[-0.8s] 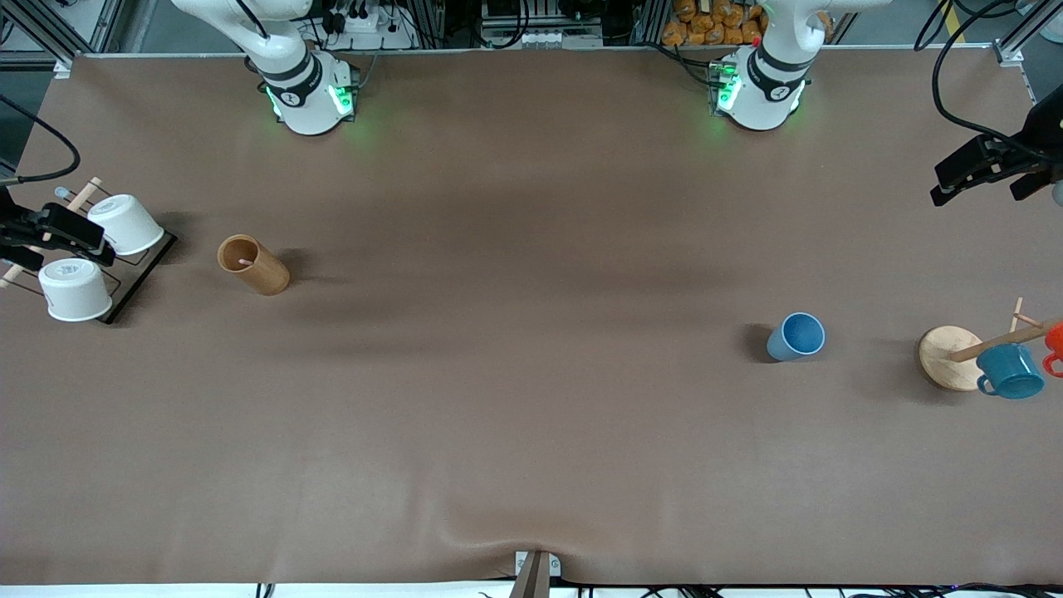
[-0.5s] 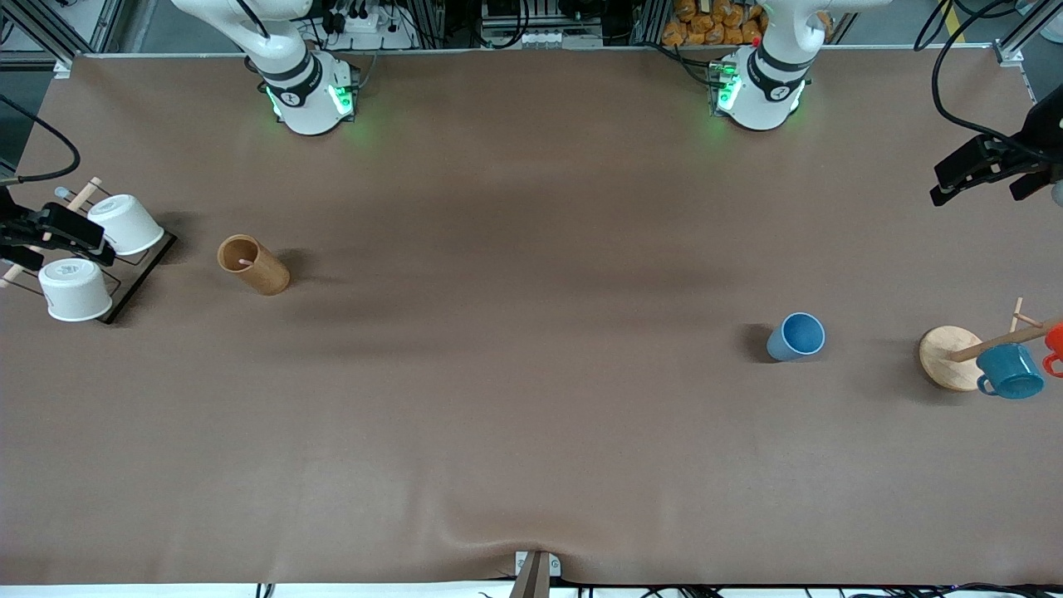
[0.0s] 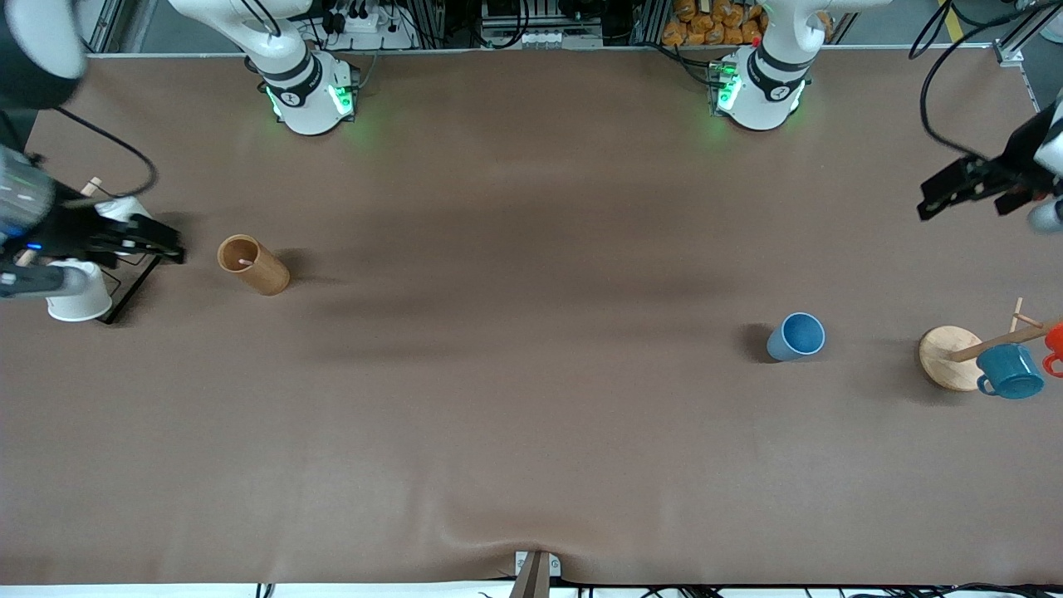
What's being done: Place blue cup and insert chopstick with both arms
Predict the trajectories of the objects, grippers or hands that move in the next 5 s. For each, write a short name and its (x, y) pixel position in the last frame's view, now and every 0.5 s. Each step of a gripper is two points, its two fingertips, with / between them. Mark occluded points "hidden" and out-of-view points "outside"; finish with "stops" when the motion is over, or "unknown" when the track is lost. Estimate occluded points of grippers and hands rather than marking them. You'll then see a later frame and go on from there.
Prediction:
blue cup: (796, 337) (796, 337) (796, 337) (796, 337) (796, 337) (754, 329) (644, 300) (573, 273) (533, 252) stops
pink chopstick: (247, 262) hidden hidden hidden hidden hidden hidden hidden hidden (242, 254) (196, 250)
robot's left gripper: (923, 216)/(994, 210) (861, 301)/(920, 297) (811, 330)/(860, 328) (799, 335)/(837, 333) (809, 334)/(820, 334) (792, 333)/(795, 333) (659, 297)/(661, 297) (554, 249)/(556, 249) (543, 242)/(546, 241) (527, 249)/(549, 242) (567, 269)/(614, 250)
robot's right gripper: (119, 262)/(181, 257) (176, 253)/(237, 256) (201, 268)/(250, 270) (234, 266)/(265, 265) (238, 263)/(259, 262) (241, 261)/(241, 261) (227, 252)/(235, 252) (224, 261)/(246, 259) (230, 264)/(236, 264) (207, 253)/(213, 252) (157, 239)/(164, 238)

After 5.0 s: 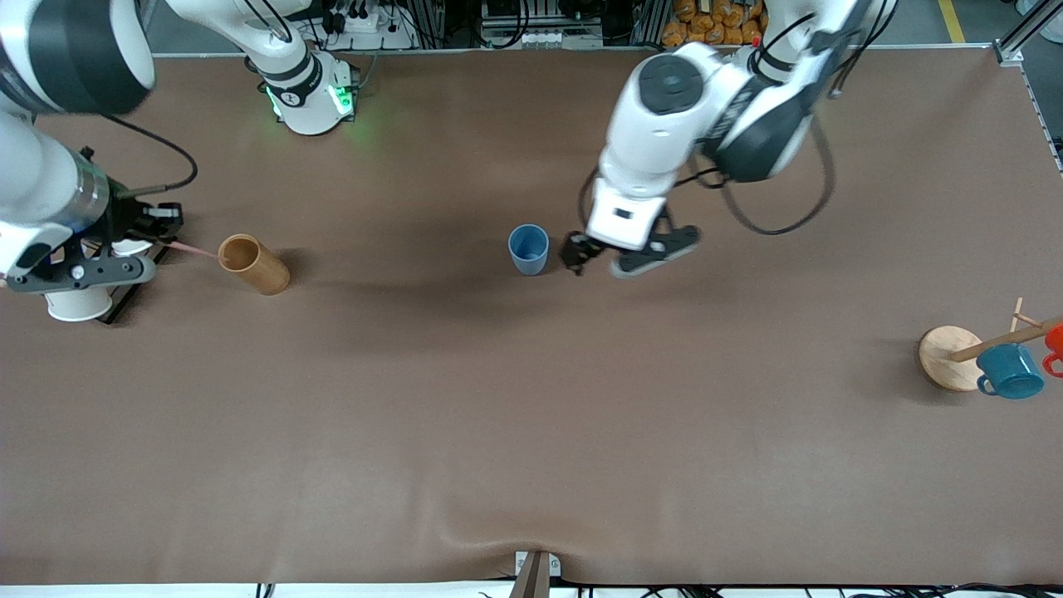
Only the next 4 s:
pink chopstick: (193, 249) (310, 241) (427, 233) (506, 233) (515, 239) (516, 247) stops
robot's left gripper: (575, 271)/(622, 251) (702, 291)/(755, 269) (829, 280)/(890, 263) (889, 254)/(960, 246) (905, 238)/(978, 233) (899, 236)/(971, 232) (901, 236)/(973, 232) (895, 235)/(966, 231) (897, 226)/(968, 223)
robot's right gripper: (161, 238)/(168, 237) (270, 224)/(276, 225) (409, 220)/(414, 221) (477, 213)/(481, 216) (494, 218)/(498, 221) (486, 218)/(510, 234) (370, 219)/(416, 251) (207, 276)/(264, 285) (61, 291)/(127, 283)

